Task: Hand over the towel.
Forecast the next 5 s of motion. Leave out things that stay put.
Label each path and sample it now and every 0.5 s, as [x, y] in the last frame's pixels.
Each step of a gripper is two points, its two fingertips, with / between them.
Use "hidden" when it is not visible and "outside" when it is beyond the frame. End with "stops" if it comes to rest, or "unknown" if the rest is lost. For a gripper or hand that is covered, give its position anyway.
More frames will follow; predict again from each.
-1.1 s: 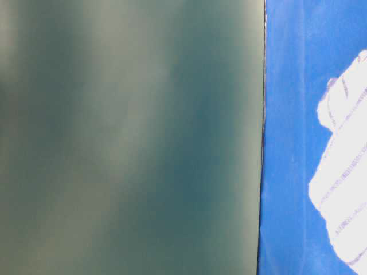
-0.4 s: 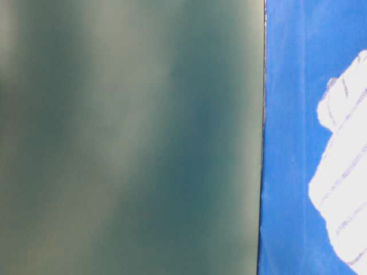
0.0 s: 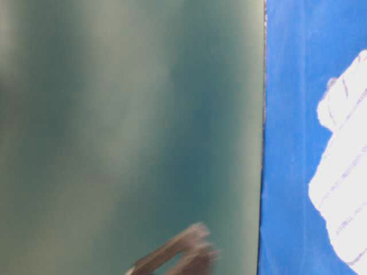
white towel with blue stripes: [349, 166] [353, 150] [352, 147] [243, 158] [118, 152] [114, 155] [116, 158] [122, 168] [128, 178] [133, 117] [150, 58]
left gripper: [204, 228]/[216, 252] [354, 221]/[364, 237] [356, 214]/[365, 222] [194, 201]/[199, 205] [58, 203]/[62, 205] [50, 203]/[55, 205] [50, 202]/[55, 204] [48, 201]/[52, 203] [46, 200]/[50, 202] [38, 226]/[44, 229] [32, 254]/[39, 257]
right gripper: outside outside outside outside outside outside [102, 84]/[113, 79] [114, 126]/[120, 120] [125, 168]/[128, 161] outside outside

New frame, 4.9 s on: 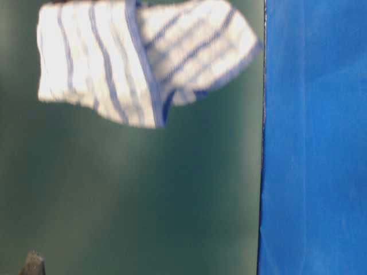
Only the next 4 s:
white towel with blue stripes: [136, 52] [207, 86] [287, 124] [329, 147] stops
right gripper: outside outside [245, 109]/[240, 109] [328, 127]/[326, 123] [310, 122]/[309, 117] [205, 87]/[210, 86] [99, 52]/[112, 55] outside outside

